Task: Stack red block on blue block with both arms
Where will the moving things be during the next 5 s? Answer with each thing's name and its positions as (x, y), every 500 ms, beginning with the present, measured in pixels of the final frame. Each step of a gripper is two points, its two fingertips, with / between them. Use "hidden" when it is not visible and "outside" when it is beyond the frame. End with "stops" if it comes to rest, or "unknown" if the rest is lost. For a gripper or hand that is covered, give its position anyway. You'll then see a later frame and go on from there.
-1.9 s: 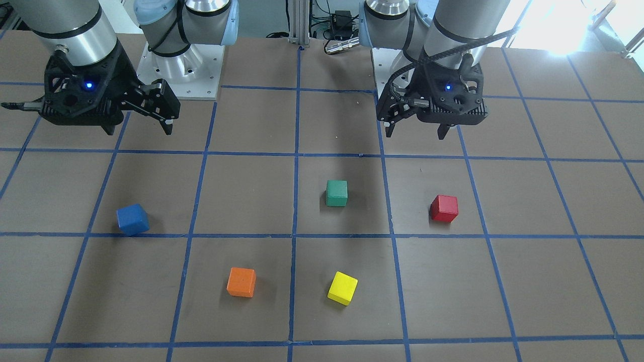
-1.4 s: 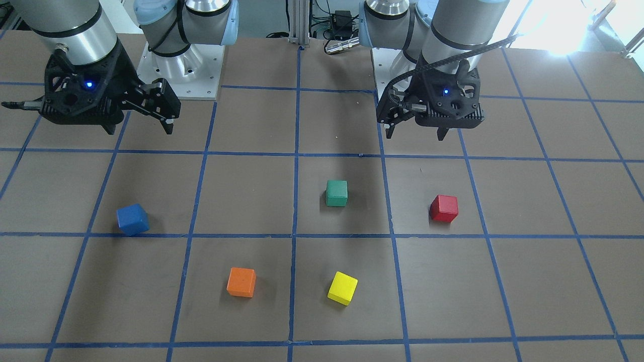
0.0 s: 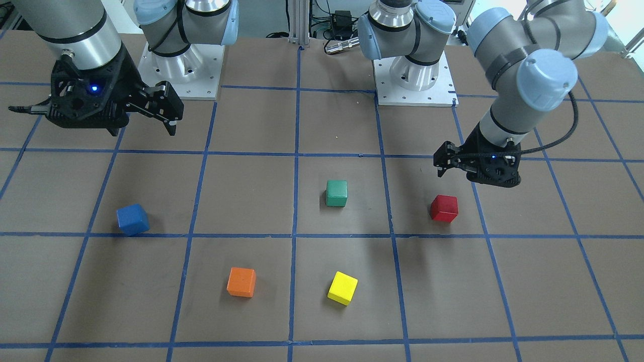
red block: (444, 209) (444, 209) (444, 209) (446, 212) (451, 217) (390, 221) (322, 225) (282, 226) (276, 224) stops
robot's left gripper: (478, 179)/(440, 173) (466, 195)/(431, 187) (462, 202)/(430, 196) (458, 205)/(438, 202) (464, 209)/(442, 208) (396, 215)/(373, 214) (320, 219)/(296, 218) (289, 219)/(268, 217) (286, 215)/(263, 212) (310, 210)/(272, 207) (395, 200)/(351, 201)
robot's right gripper: (172, 132)/(120, 133) (172, 133)/(119, 133) (172, 132)/(120, 133) (173, 132)/(121, 132) (173, 131)/(121, 132) (172, 131)/(120, 131) (172, 131)/(120, 131) (172, 131)/(120, 131) (172, 131)/(120, 131) (172, 132)/(120, 132) (194, 139)/(146, 136)

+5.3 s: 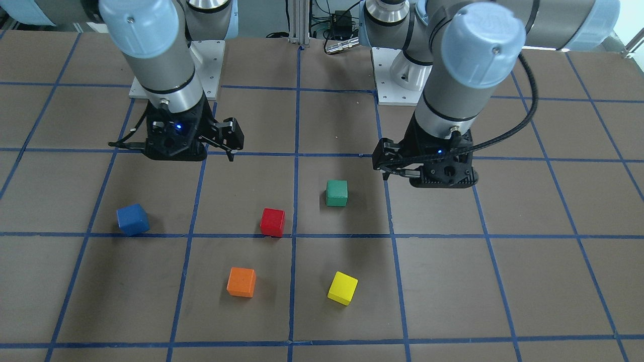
red block: (273, 223) (273, 223) (273, 223) (273, 223) (273, 223) (273, 223) (273, 223) (273, 223) (264, 217) (229, 210) (175, 204)
robot's left gripper: (431, 178)/(385, 178) (446, 158)/(399, 157) (445, 150)/(399, 148) (444, 149)/(398, 147) (443, 145)/(397, 142) (442, 146)/(396, 142) (444, 150)/(398, 146) stops
robot's right gripper: (228, 156)/(183, 155) (260, 197)/(220, 196) (272, 209)/(235, 203) (282, 216)/(247, 210) (290, 220)/(255, 215) (290, 221)/(255, 215) (290, 222)/(256, 216) (285, 224)/(262, 221) (265, 210)/(243, 208) (207, 197)/(182, 199) (148, 190)/(123, 195)

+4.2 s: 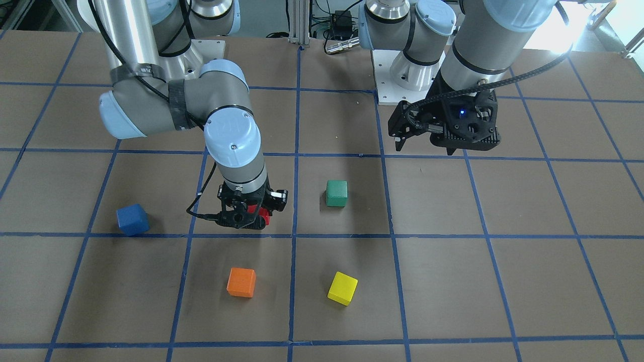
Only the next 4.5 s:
red block: (259, 213) (204, 207) (150, 201) (125, 205) (124, 212) stops
robot's right gripper: (241, 205)/(217, 204) (179, 193)/(154, 196) (139, 189)/(114, 196) (137, 200)/(113, 207) (137, 208)/(112, 215) (138, 208)/(113, 214) (139, 208)/(113, 215) (137, 208)/(93, 218) (154, 193)/(105, 199) (192, 144)/(139, 148)

